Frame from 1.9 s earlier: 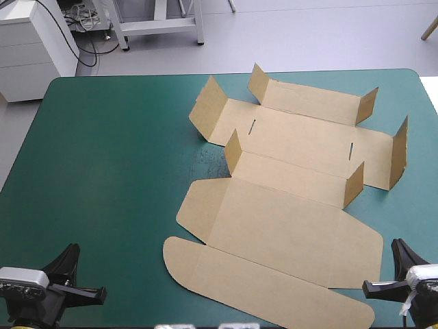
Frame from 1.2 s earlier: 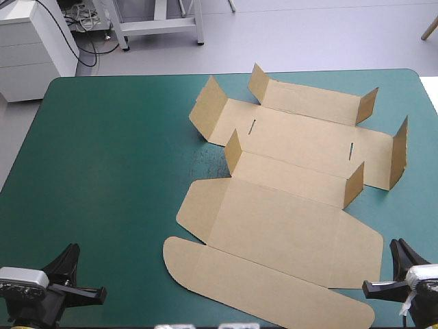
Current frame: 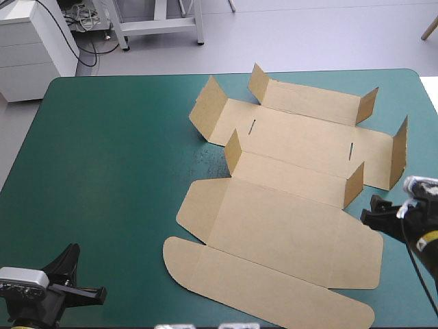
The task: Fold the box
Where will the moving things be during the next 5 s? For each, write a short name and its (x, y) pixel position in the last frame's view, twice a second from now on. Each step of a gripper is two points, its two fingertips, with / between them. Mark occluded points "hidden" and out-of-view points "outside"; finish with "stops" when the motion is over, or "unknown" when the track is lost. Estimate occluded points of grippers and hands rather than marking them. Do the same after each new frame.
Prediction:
brown cardboard box blank: (287, 202) (287, 202) (287, 202) (278, 200) (244, 209) (214, 213) (208, 204) stops
right gripper: (374, 197)/(415, 199) (348, 183)/(381, 186) (350, 186)/(367, 189) (344, 178)/(349, 179) (284, 161)/(287, 160) (235, 150)/(237, 147) (223, 147)/(223, 144) (219, 147)/(219, 144) (222, 141)/(231, 134) (226, 134)/(246, 124) (252, 141)/(279, 130)

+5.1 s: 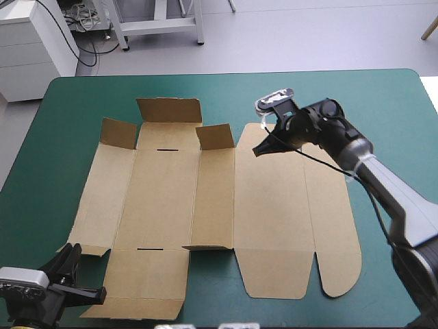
left gripper: (69, 244)/(78, 245) (51, 243)/(97, 246) (51, 243)/(98, 246) (46, 233)/(94, 234) (38, 196)/(84, 197) (48, 178)/(80, 179) (71, 199)/(83, 198) (79, 211)/(89, 204) (87, 215)/(95, 208) (89, 214)/(92, 211) (89, 214)/(91, 211)
right gripper: (266, 147)/(295, 136) (311, 180)/(345, 173) (335, 205)/(364, 199) (349, 217)/(362, 214) (359, 235)/(364, 233) (360, 249)/(365, 247) (358, 253)/(363, 250) (363, 257)/(368, 254) stops

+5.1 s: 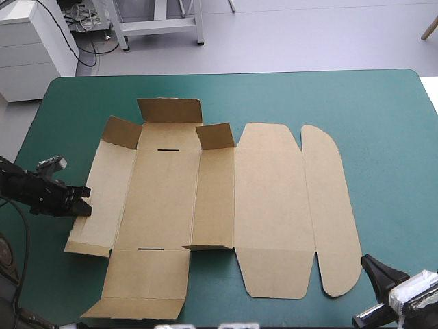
brown cardboard box blank: (207, 206) (210, 208) (216, 215) (216, 215) (212, 215) stops
left gripper: (89, 214)/(91, 211) (92, 204)/(94, 202) (100, 190)/(104, 188) (101, 187)/(113, 187) (97, 154)/(108, 153) (96, 149)/(106, 147) (90, 151)/(100, 148) (88, 172)/(99, 166) (95, 197)/(107, 188) (105, 205)/(113, 199) (105, 204)/(109, 202)

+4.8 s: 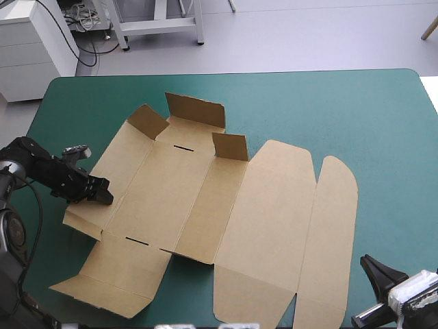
brown cardboard box blank: (213, 215) (209, 213) (218, 209) (223, 210) (223, 215) (228, 219) (235, 223) (243, 227) stops
left gripper: (108, 204)/(112, 202) (103, 204)/(106, 202) (114, 181)/(118, 180) (131, 158)/(135, 158) (154, 143)/(157, 145) (173, 143)/(175, 146) (189, 148)/(190, 151) (204, 155)/(204, 158) (202, 161)/(202, 164) stops
right gripper: (361, 258)/(367, 255) (361, 258)/(367, 255) (361, 258)/(367, 255) (361, 258)/(367, 255) (361, 258)/(367, 255) (361, 258)/(367, 255) (361, 258)/(367, 255) (361, 258)/(367, 255) (359, 259)/(369, 254) (355, 258)/(381, 248) (358, 229)/(407, 219)

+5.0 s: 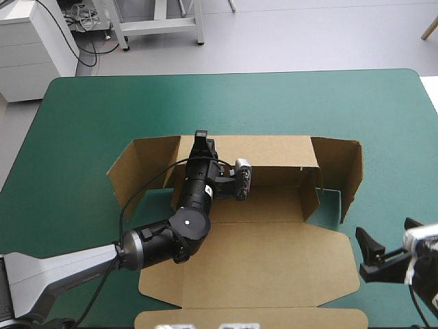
brown cardboard box blank: (242, 228) (242, 228) (242, 228) (242, 228) (240, 228) (239, 228) (237, 228) (235, 227) (234, 227) (232, 226) (230, 226)
right gripper: (358, 228)/(407, 219) (345, 160)/(387, 155) (350, 116)/(387, 116) (344, 136)/(380, 143) (344, 160)/(379, 169) (329, 182)/(343, 184) (315, 194)/(318, 191) (309, 200)/(311, 197) (303, 207)/(305, 203) (302, 200)/(305, 196) (302, 190)/(306, 188)

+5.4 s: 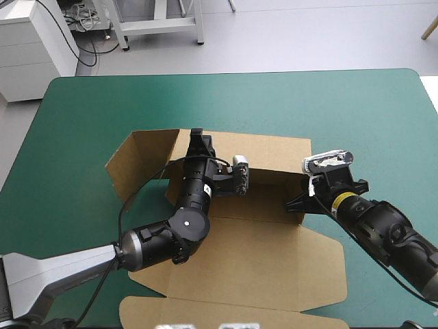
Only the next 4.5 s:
brown cardboard box blank: (228, 225) (226, 227) (227, 229) (239, 215) (243, 203) (244, 193) (245, 184) (243, 186) (241, 188) (240, 190)
left gripper: (198, 158)/(198, 162) (203, 150)/(201, 172) (208, 149)/(206, 183) (220, 152)/(216, 191) (221, 147)/(219, 185) (220, 141)/(221, 177) (216, 137)/(220, 169) (161, 153)/(163, 171) (106, 170)/(106, 174) (68, 182)/(66, 176)
right gripper: (302, 182)/(307, 181) (301, 181)/(306, 180) (297, 178)/(302, 177) (289, 149)/(293, 148) (289, 138)/(294, 136) (291, 131)/(296, 130) (294, 126)/(298, 125) (293, 127)/(298, 127) stops

